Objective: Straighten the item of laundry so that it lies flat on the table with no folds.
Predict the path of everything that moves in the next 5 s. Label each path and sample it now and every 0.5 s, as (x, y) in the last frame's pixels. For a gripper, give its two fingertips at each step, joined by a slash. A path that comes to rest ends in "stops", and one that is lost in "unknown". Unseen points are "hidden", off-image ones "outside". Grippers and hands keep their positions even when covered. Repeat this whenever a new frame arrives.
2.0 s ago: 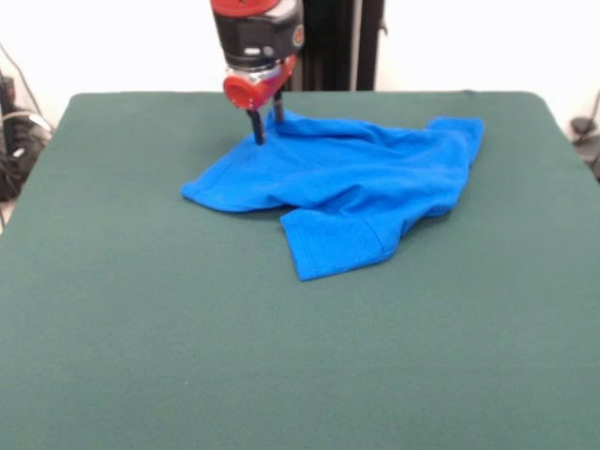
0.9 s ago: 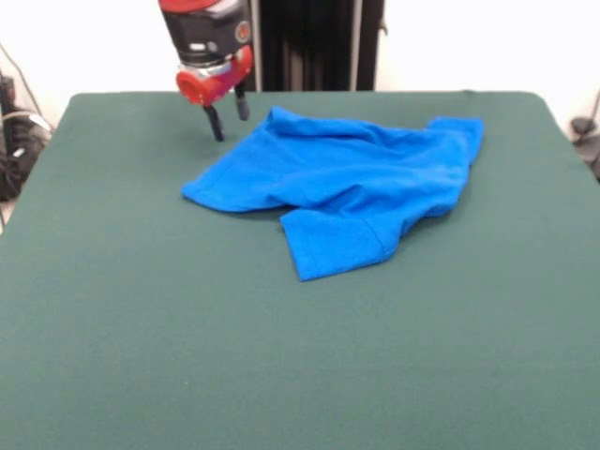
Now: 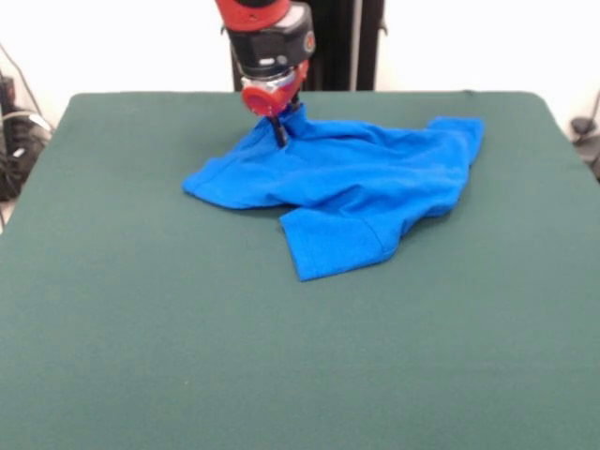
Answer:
blue T-shirt: (346, 181) (347, 180) (347, 179) (347, 173) (346, 165) stops
robot gripper: (282, 146)/(298, 122) (288, 145)/(303, 121) (290, 140)/(302, 116) (298, 118)/(307, 95) (331, 82)/(337, 62) (327, 102)/(330, 83) (308, 122)/(313, 103) (261, 124)/(268, 105) (207, 94)/(211, 78) (149, 49)/(153, 32) (96, 32)/(105, 12)

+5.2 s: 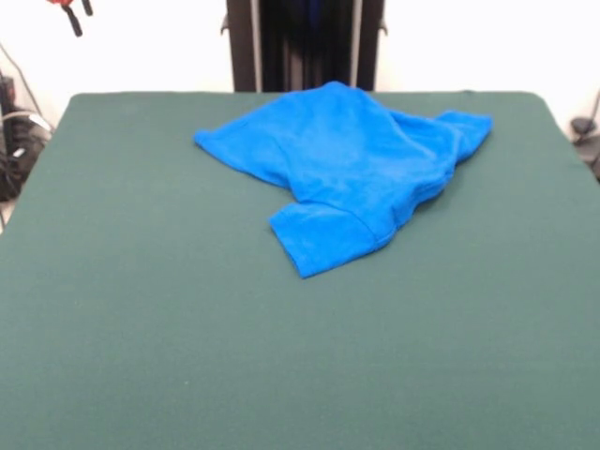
robot gripper: (80, 36)/(90, 15) (90, 64)/(98, 41) (79, 83)/(89, 61) (42, 99)/(59, 77) (79, 140)/(97, 115) (131, 191)/(152, 163) (165, 219)/(191, 190) (195, 236)/(228, 206) (202, 243)/(238, 214) (228, 267)/(265, 238) (270, 282)/(308, 253)

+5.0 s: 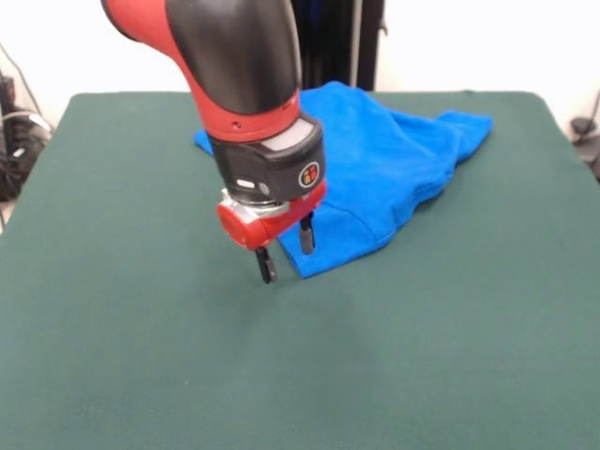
robot gripper: (270, 282)/(308, 253) (241, 271)/(283, 244) (217, 257)/(260, 231) (249, 258)/(290, 231) (291, 267)/(328, 239) (286, 274)/(324, 248) (279, 288)/(316, 262) (278, 290)/(309, 269) (278, 290)/(292, 280) stops

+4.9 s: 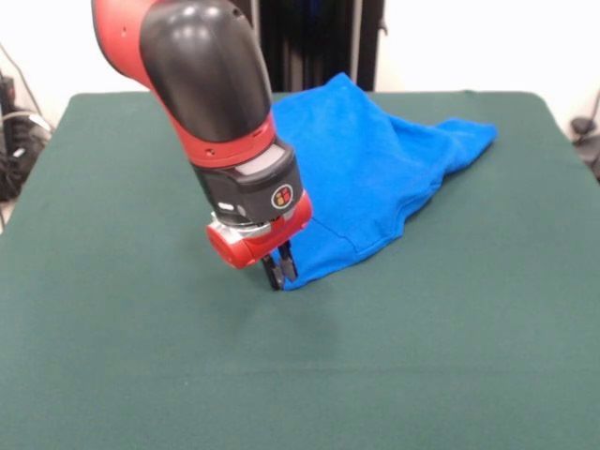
blue T-shirt: (339, 170) (339, 170) (339, 170) (339, 170) (338, 170) (337, 169) (335, 168) (328, 171) (325, 172) (319, 176) (305, 186)
robot gripper: (277, 289)/(292, 279) (278, 289)/(292, 279) (278, 289)/(291, 279) (276, 288)/(291, 278) (274, 284)/(288, 274) (268, 277)/(282, 267) (259, 265)/(274, 257) (232, 267)/(248, 258) (229, 271)/(243, 261) (219, 278)/(233, 266) (185, 288)/(200, 277)

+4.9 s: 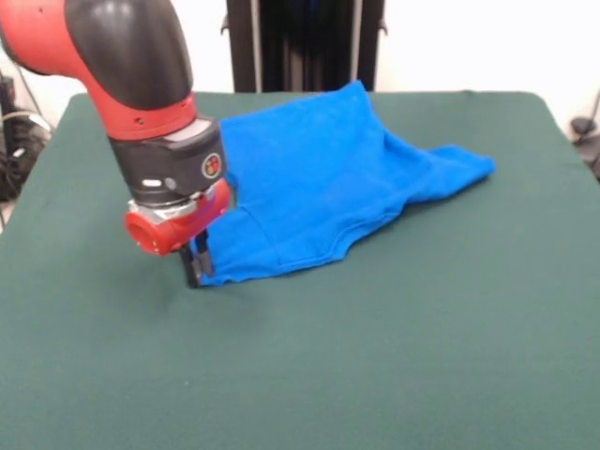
blue T-shirt: (308, 184) (273, 203) (249, 212) (236, 219) (219, 233) stops
robot gripper: (194, 287)/(209, 276) (112, 293)/(127, 285) (45, 290)/(70, 280) (11, 318)/(56, 300) (0, 348)/(39, 331) (6, 321)/(50, 303) (28, 264)/(78, 245) (3, 189)/(50, 173) (0, 203)/(67, 190) (45, 253)/(119, 244) (77, 276)/(145, 265)

